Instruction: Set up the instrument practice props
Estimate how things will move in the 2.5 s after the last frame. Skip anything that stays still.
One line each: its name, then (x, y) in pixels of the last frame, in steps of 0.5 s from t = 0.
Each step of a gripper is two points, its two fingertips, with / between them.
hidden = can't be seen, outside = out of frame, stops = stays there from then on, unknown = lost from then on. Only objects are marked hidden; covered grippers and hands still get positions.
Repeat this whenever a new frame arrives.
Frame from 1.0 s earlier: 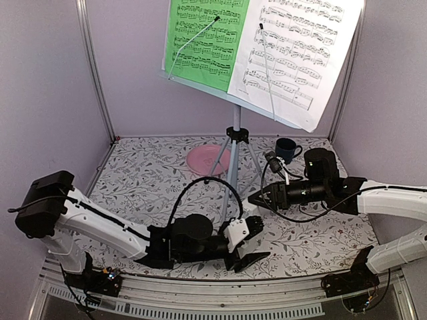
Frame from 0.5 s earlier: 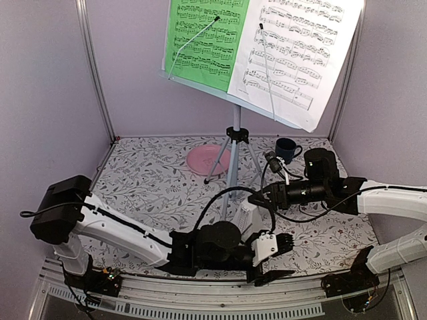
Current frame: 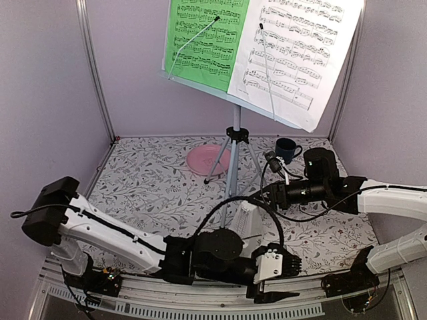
robot's left gripper: (299, 259)/(298, 292) (235, 189)/(249, 221) (160, 138)/(182, 149) (122, 147)/(140, 140) (123, 184)/(141, 176) (126, 184)/(145, 180)
robot's right gripper: (248, 200)/(255, 197) (249, 189)/(261, 183) (273, 162)/(285, 158) (303, 143)/(316, 149) (303, 167)/(317, 175) (302, 172)/(316, 180)

